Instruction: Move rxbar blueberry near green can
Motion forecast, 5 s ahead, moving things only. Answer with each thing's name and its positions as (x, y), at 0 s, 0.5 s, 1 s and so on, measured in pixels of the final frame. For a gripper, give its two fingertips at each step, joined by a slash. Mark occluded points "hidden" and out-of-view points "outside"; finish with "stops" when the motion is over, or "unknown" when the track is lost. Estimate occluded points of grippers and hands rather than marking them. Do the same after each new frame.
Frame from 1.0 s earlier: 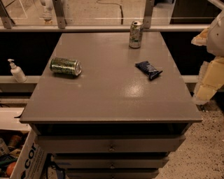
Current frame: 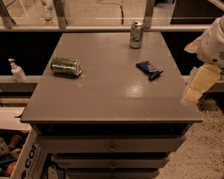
dark blue rxbar blueberry snack bar: (149, 70) (149, 70) (149, 70) (149, 70) (149, 70) (149, 70) (149, 70) (149, 70) (149, 70) (145, 66) (142, 62)
robot gripper with yellow fingers: (186, 102)/(185, 49) (173, 98)/(179, 55) (163, 91)/(172, 53) (155, 87)/(166, 51) (151, 85)/(165, 51) (144, 82)/(160, 53) (140, 83)/(159, 57) (140, 83)/(157, 61) (139, 82)/(153, 64) (140, 73)/(149, 61) (141, 65)/(146, 57)

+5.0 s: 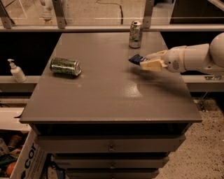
dark blue rxbar blueberry snack bar: (142, 62) (129, 58) (125, 57) (115, 61) (105, 66) (96, 71) (89, 76) (86, 78) stops
robot gripper with yellow fingers: (141, 65)/(146, 57) (129, 61)/(133, 53) (125, 60)/(129, 51) (116, 64)/(120, 56) (106, 69)/(110, 60) (96, 74)/(100, 65) (90, 79)/(93, 69) (87, 81)/(90, 71) (85, 81)/(88, 72) stops

